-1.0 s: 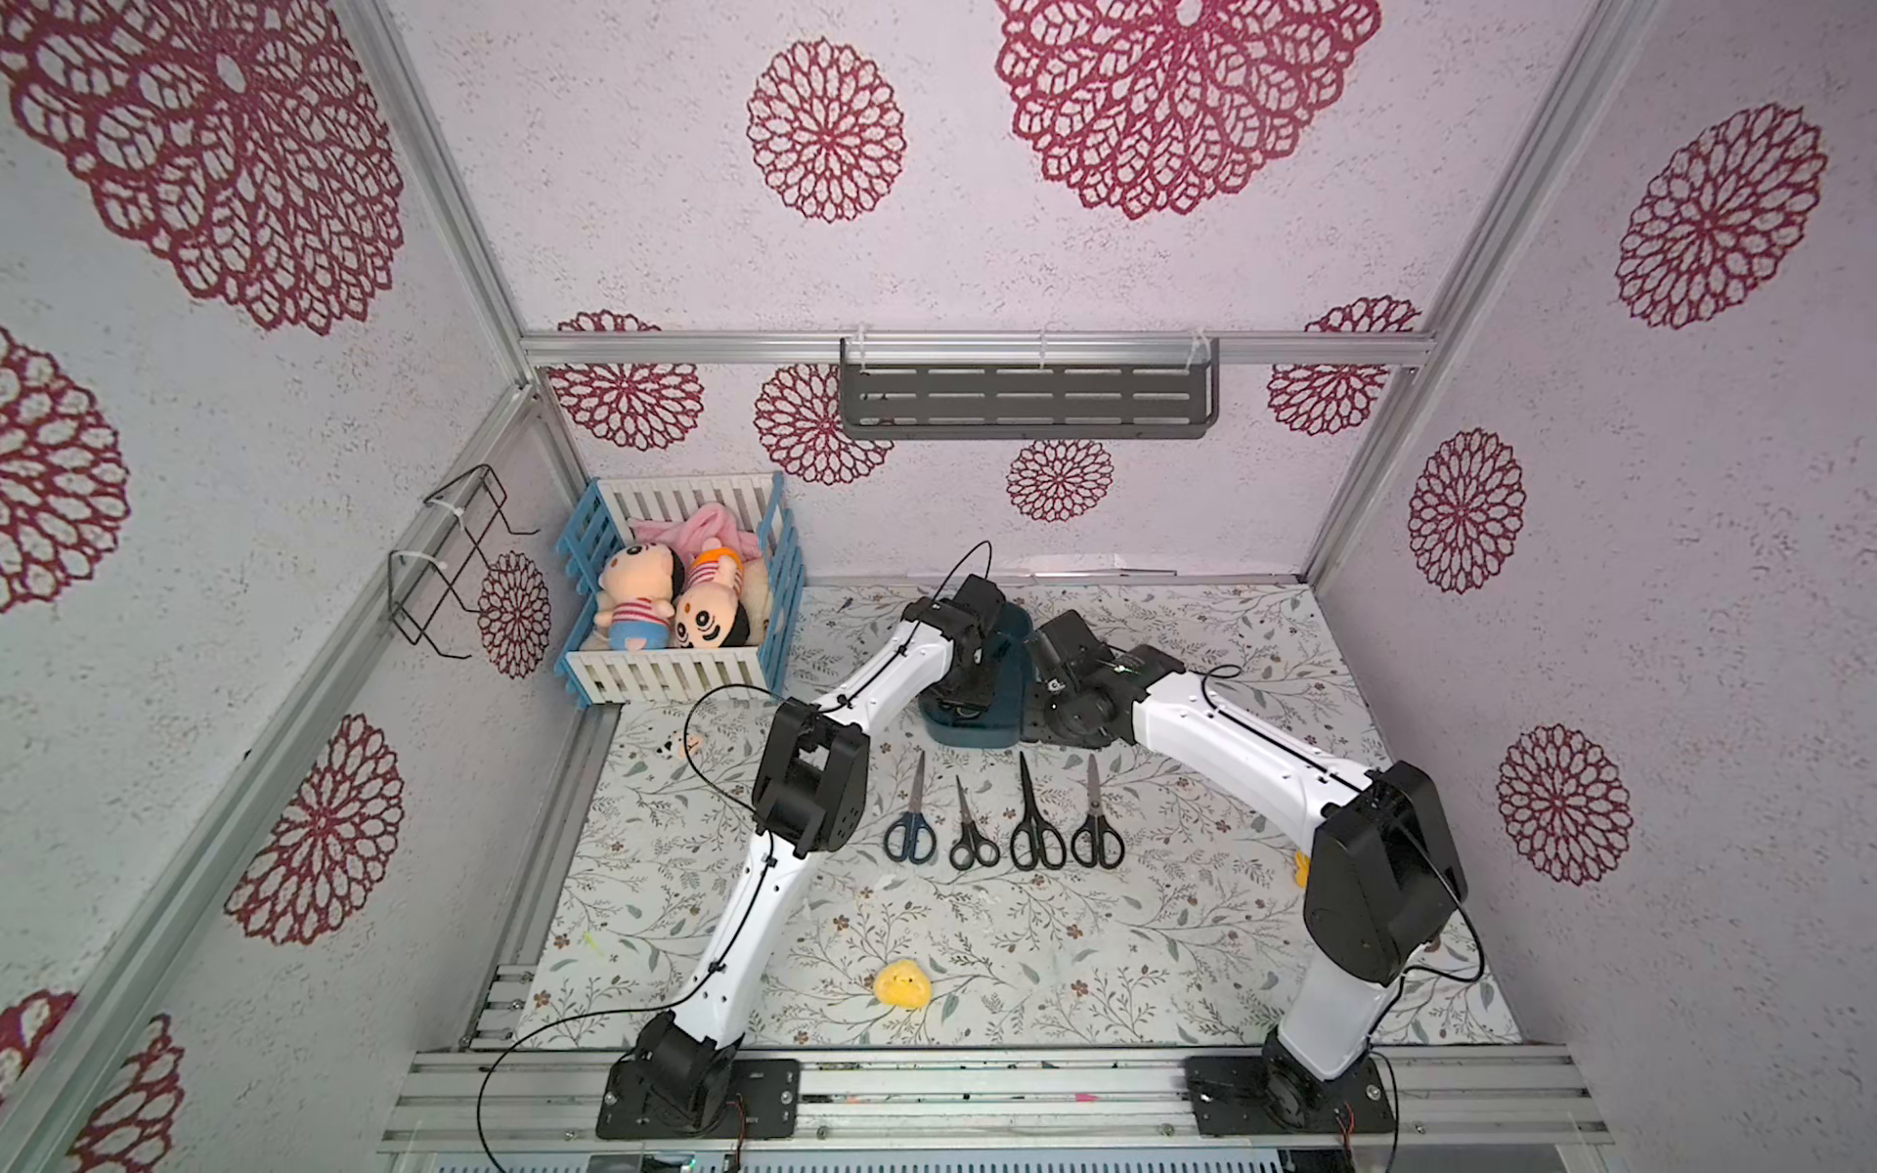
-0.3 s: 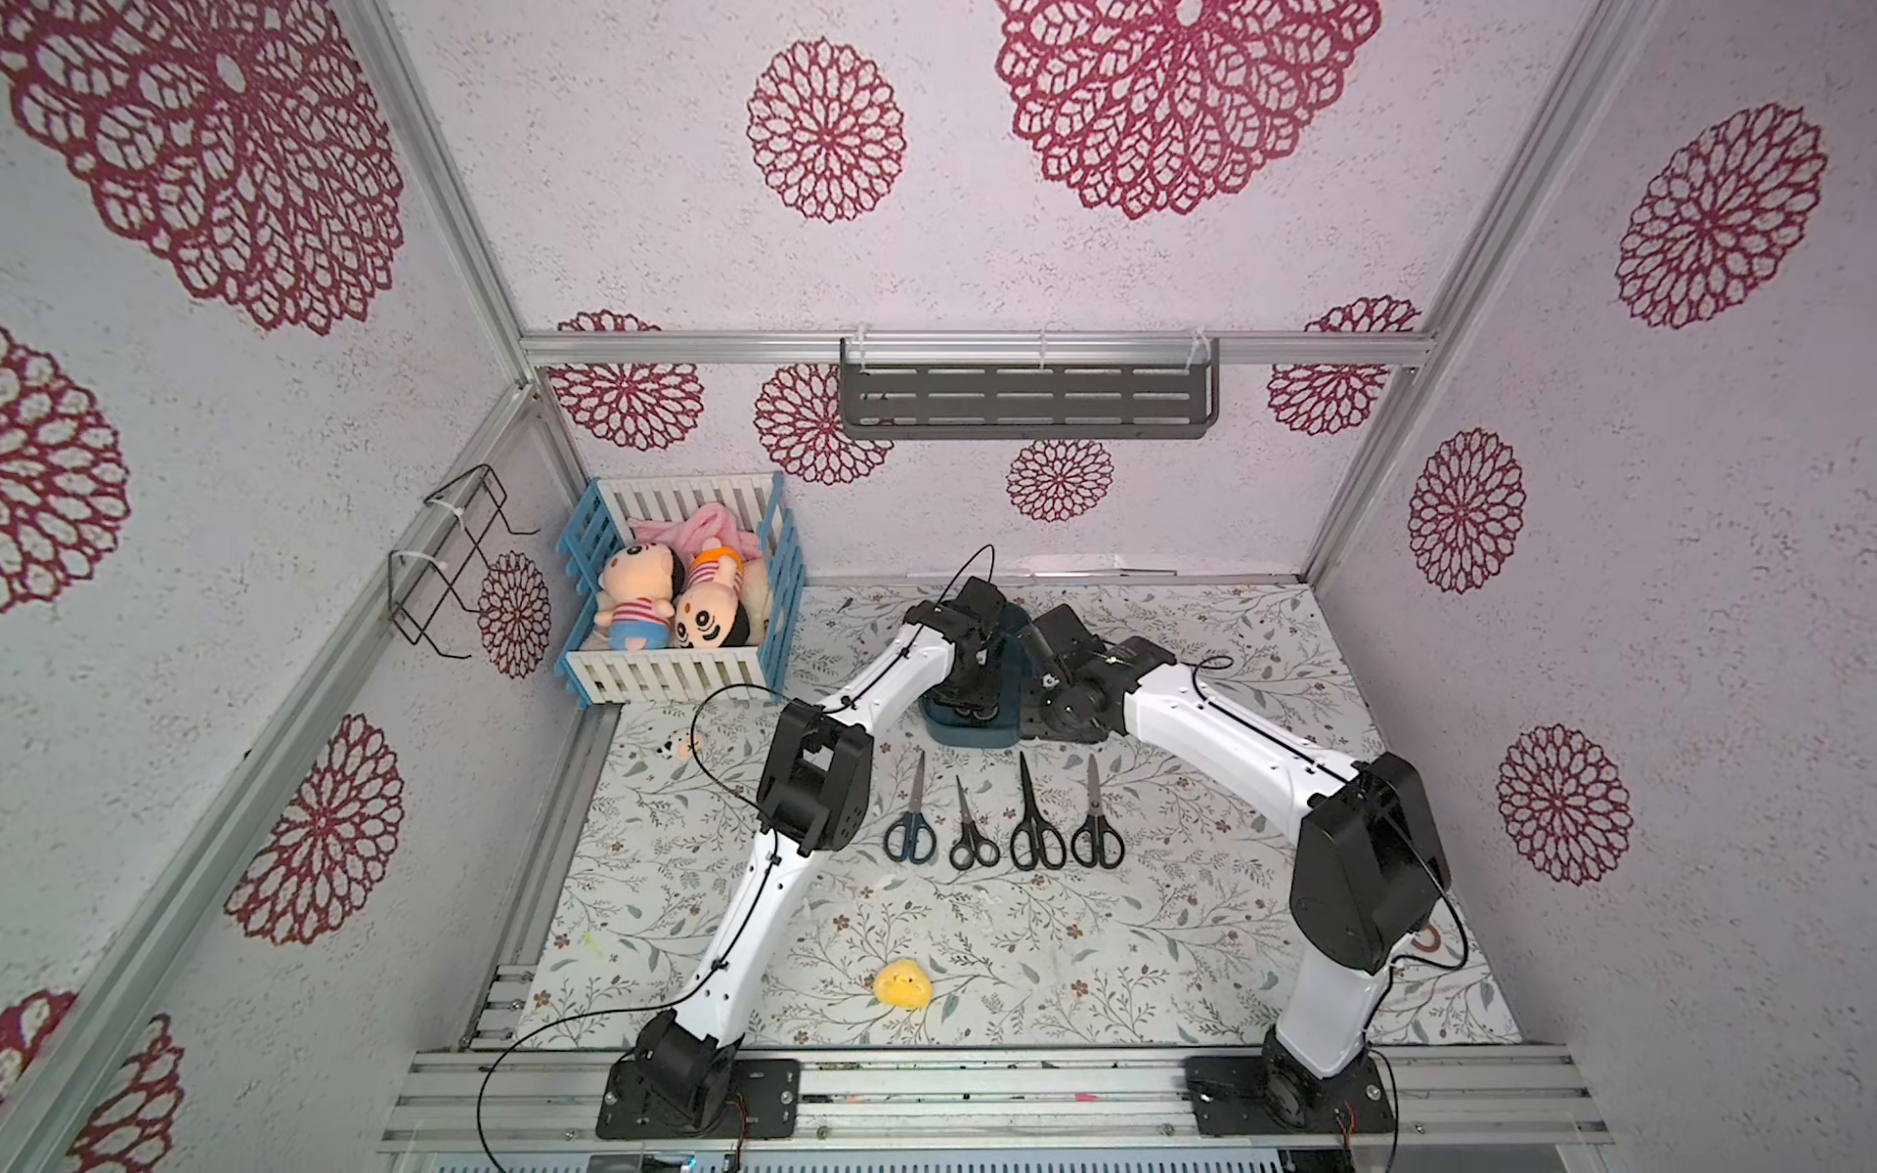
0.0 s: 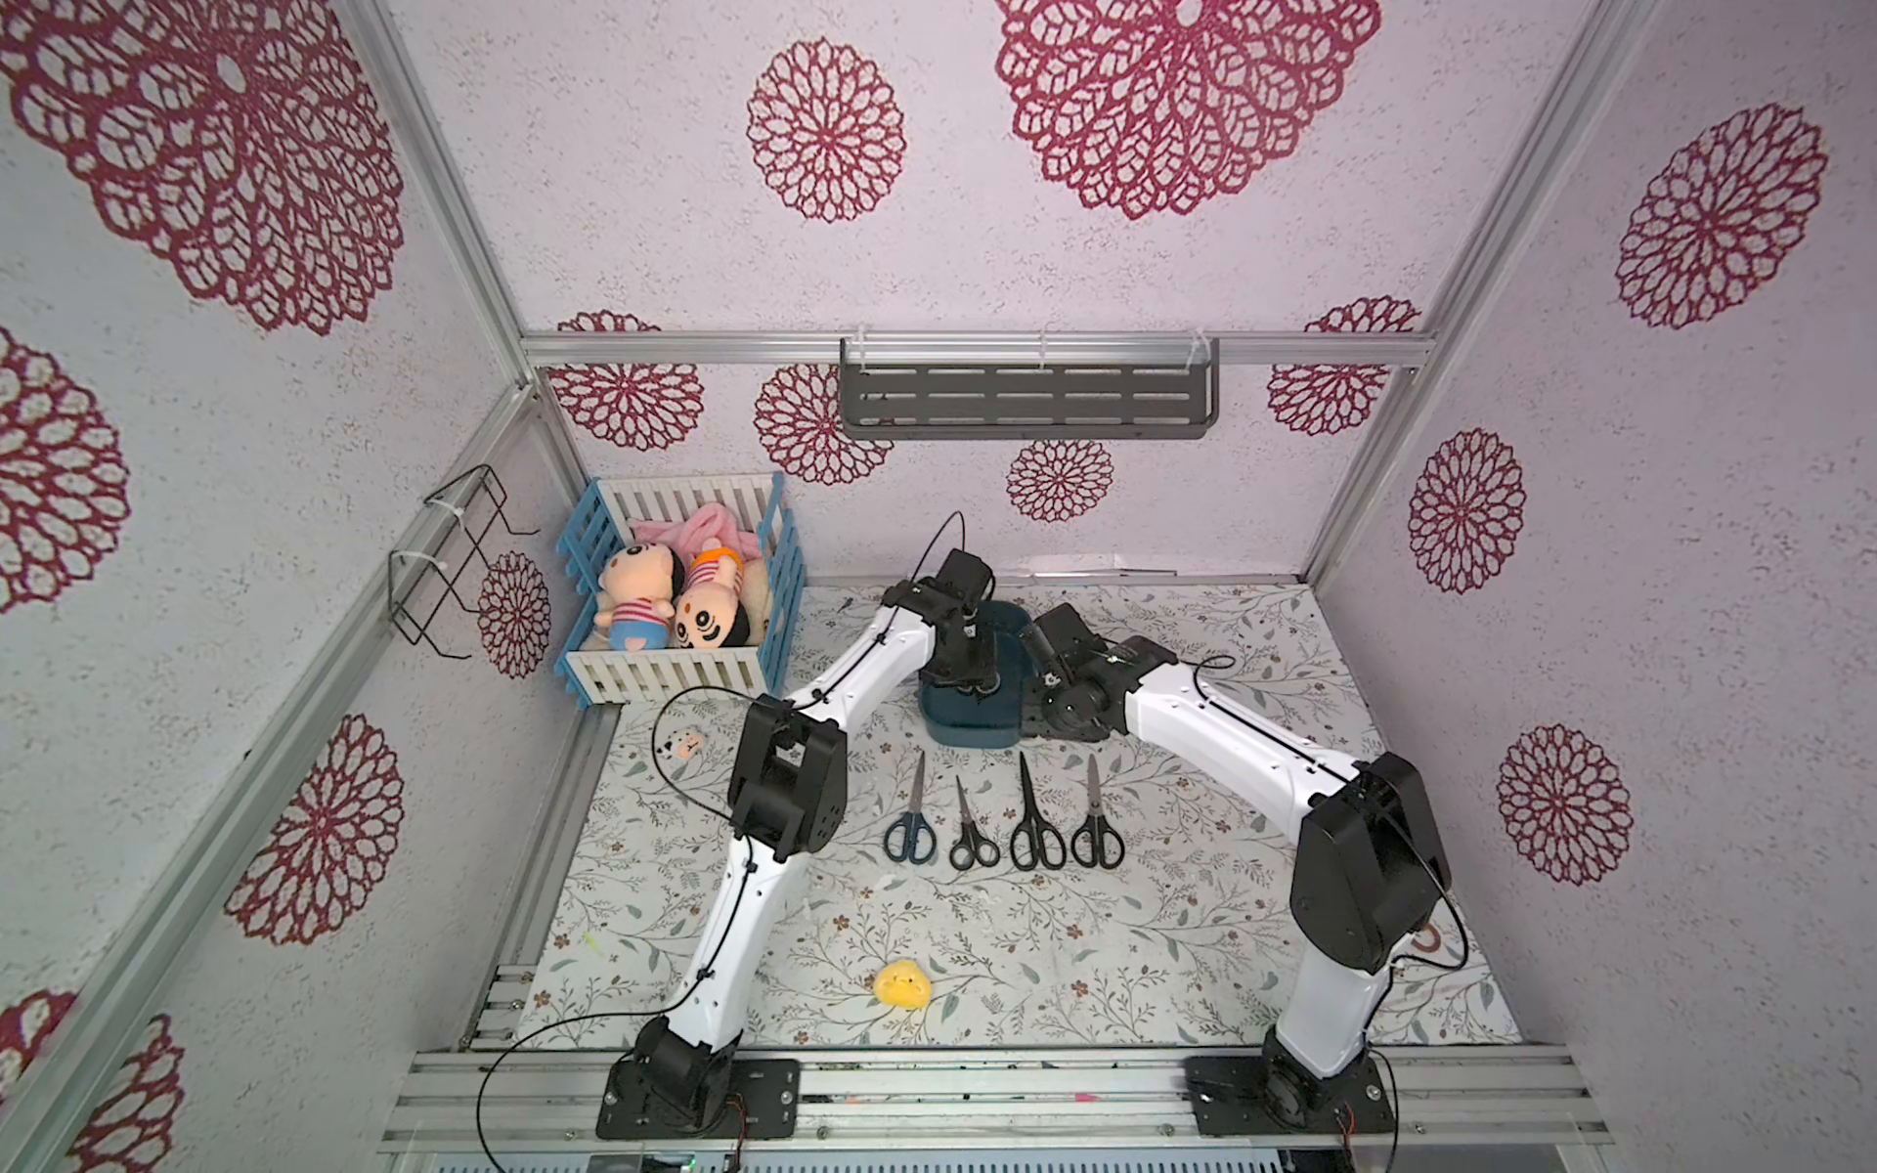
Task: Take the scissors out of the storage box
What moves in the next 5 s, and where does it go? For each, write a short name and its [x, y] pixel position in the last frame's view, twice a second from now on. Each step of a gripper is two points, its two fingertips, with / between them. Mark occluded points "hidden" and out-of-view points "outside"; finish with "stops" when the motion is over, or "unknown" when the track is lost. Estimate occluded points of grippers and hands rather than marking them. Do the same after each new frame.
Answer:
yellow-handled scissors: [971, 677] [892, 674] [853, 793] [847, 806] stops
robot's left gripper: [972, 676]/[980, 676] [892, 662]/[901, 660] [848, 804]/[856, 802] [849, 823]/[857, 822] [843, 832]/[860, 830] [823, 813]/[855, 808] [817, 794]/[850, 788] [809, 791]/[841, 786] stops
robot's right gripper: [1027, 717]/[1064, 720] [1016, 684]/[1053, 688] [962, 647]/[996, 650] [956, 669]/[986, 674] [954, 671]/[984, 678] [955, 666]/[982, 676] [960, 667]/[984, 676] [979, 675]/[993, 680] stops

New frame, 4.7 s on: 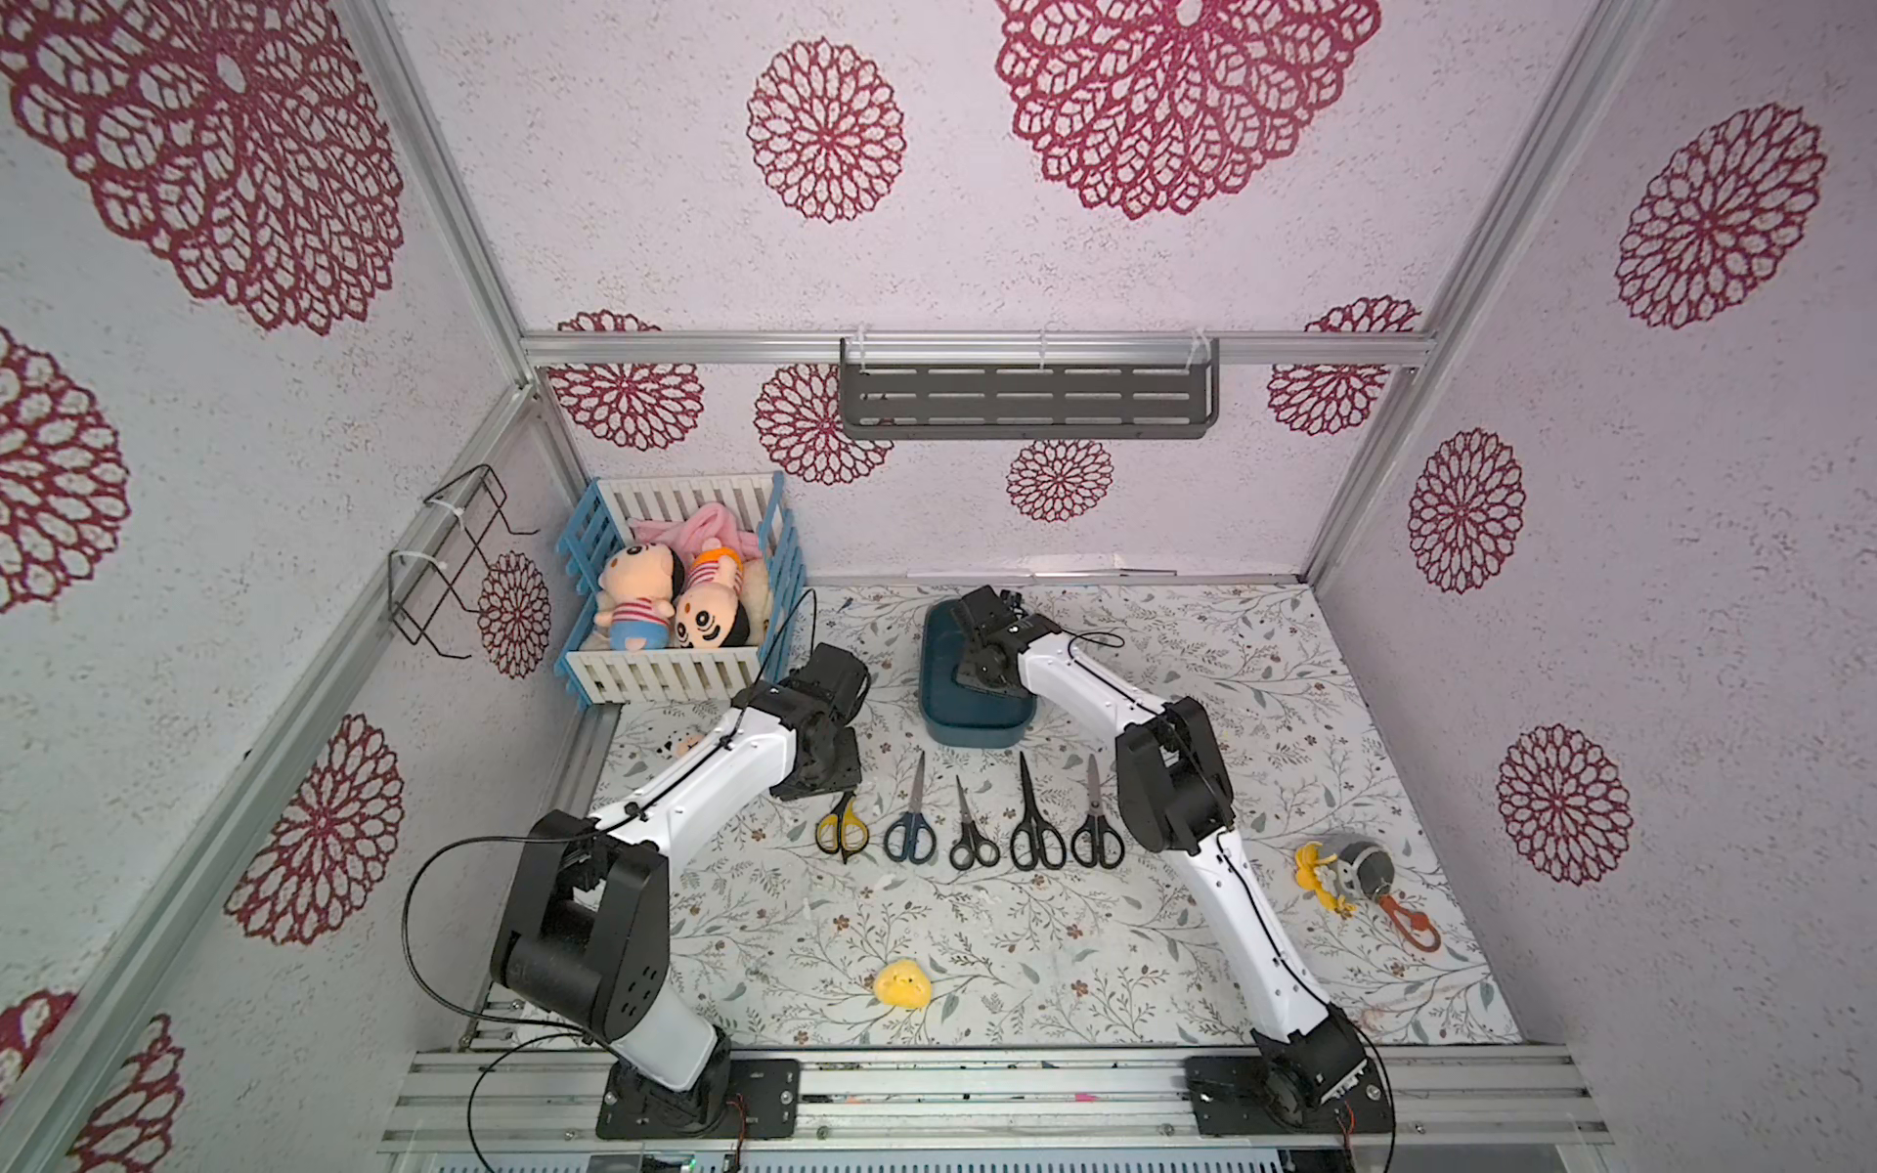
small black scissors: hidden hidden hidden [1141, 798] [1156, 819] [1158, 835] stops
robot's left gripper: [806, 782]/[838, 777] [807, 778]/[839, 772] [818, 745]/[850, 739] [830, 712]/[862, 706] [829, 708]/[862, 703] [823, 718]/[855, 714] [821, 718]/[854, 713] [740, 706]/[818, 689] [644, 764]/[718, 736] [643, 759]/[719, 738] [665, 739]/[738, 726]
robot's right gripper: [987, 677]/[991, 678] [988, 676]/[988, 676] [1012, 635]/[1012, 635] [1153, 790]/[1154, 790] [1180, 833]/[1181, 833] [1175, 852]/[1175, 852] [1168, 838]/[1192, 839] [1167, 712]/[1245, 731] [1226, 720]/[1303, 743] [1199, 714]/[1274, 727] [1204, 724]/[1279, 734]

